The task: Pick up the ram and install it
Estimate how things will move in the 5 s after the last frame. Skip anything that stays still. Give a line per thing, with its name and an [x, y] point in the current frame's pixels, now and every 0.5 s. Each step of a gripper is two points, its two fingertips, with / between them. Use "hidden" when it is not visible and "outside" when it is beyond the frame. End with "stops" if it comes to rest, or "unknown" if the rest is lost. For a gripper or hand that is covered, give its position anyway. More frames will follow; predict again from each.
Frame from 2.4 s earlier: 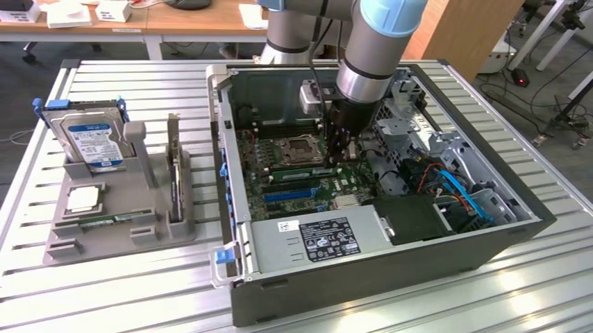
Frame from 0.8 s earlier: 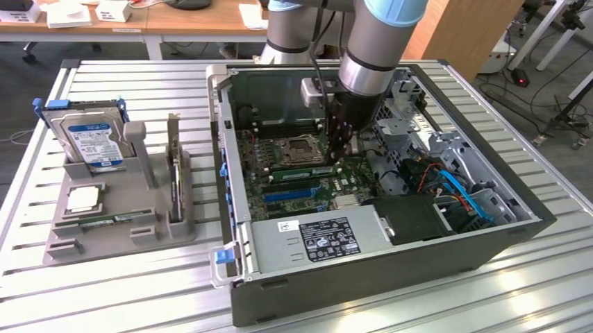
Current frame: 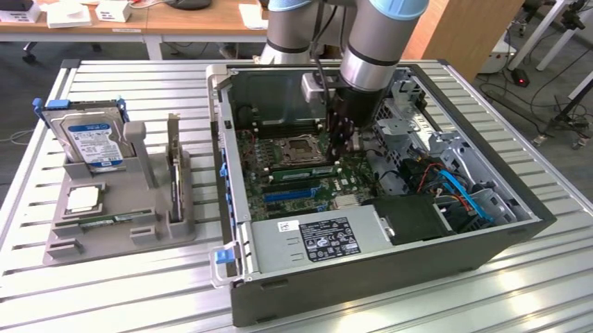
gripper: [331, 159]/[331, 159] [331, 158]/[331, 158] [328, 158]/[328, 158] [323, 159]/[323, 159] [317, 159]/[317, 159] stops

